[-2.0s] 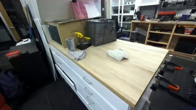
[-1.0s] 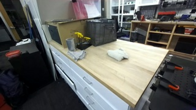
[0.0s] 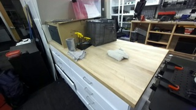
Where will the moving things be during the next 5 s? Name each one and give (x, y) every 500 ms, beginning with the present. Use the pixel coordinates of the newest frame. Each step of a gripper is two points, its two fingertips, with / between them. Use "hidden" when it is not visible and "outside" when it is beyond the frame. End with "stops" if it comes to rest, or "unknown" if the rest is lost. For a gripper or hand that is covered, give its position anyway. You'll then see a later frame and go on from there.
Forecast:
off-white printed towel: (118, 55) (118, 55) (118, 55) (118, 55) (118, 55) (118, 55) (118, 55) (118, 55) (118, 55) (121, 53) (123, 51)
gripper: (138, 16)/(135, 18) (130, 27)/(127, 29) (128, 27)/(125, 29) (129, 29)/(125, 31) (130, 39)/(127, 41) (128, 43)/(123, 45) (126, 48)/(121, 49) (126, 54)/(121, 55) (125, 55)/(124, 56) (125, 51)/(125, 51) (130, 49)/(130, 49)

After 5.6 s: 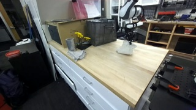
off-white printed towel: (126, 49) (122, 52) (119, 54) (119, 54) (119, 54) (119, 54) (119, 54) (118, 54) (111, 56) (106, 59) (105, 60)
gripper: (131, 44)/(131, 44) (122, 44)/(122, 45) (119, 44)/(119, 44) (123, 45)/(119, 46) (125, 49)/(118, 50) (124, 52)/(121, 53) (122, 50)/(122, 50) (115, 48)/(115, 48) (103, 49)/(103, 49) (102, 48)/(100, 50) (113, 45)/(107, 47)

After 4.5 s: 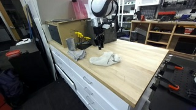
gripper: (102, 48)/(100, 50) (113, 45)/(108, 47) (116, 50)/(110, 51) (113, 52)/(108, 53) (112, 54)/(110, 54) (109, 51)/(109, 51) (99, 47)/(99, 47) (89, 46)/(87, 46) (100, 45)/(95, 45) (115, 50)/(110, 51) (119, 57)/(114, 59)

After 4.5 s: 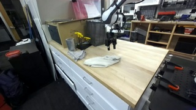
off-white printed towel: (102, 61) (103, 61) (103, 61) (105, 60) (114, 56) (119, 53) stops
gripper: (114, 49)/(109, 50) (119, 57)/(114, 58) (119, 58)/(117, 60) (120, 58)/(119, 58) (126, 51)/(126, 51) (128, 44)/(127, 45) (125, 42)/(121, 45) (120, 46)/(115, 49) (120, 50)/(116, 52) (119, 52)/(118, 52) (118, 52)/(118, 52)

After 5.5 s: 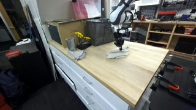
off-white printed towel: (118, 53) (119, 54) (123, 55) (126, 57) (128, 59) (128, 59) (128, 59) (128, 59) (128, 59) (126, 58) (123, 57)
gripper: (121, 50)/(121, 50) (131, 51)/(131, 51) (137, 51)/(137, 51) (141, 53)/(141, 53) (139, 51)/(140, 52) (131, 49)/(129, 51) (125, 51)/(120, 53) (128, 50)/(122, 52) (129, 52)/(124, 54) (126, 51)/(124, 52) (118, 48)/(117, 49)

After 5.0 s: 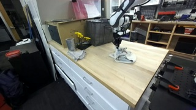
off-white printed towel: (123, 57) (113, 57) (110, 59) (108, 60) stops
gripper: (118, 48)/(117, 49) (104, 50)/(104, 51) (100, 51)/(99, 52) (112, 47)/(108, 50) (117, 52)/(114, 55) (119, 55)/(115, 59) (118, 56)/(114, 60) (117, 55)/(113, 59) (116, 55)/(113, 58) (115, 57)/(114, 58) (117, 56)/(115, 57)

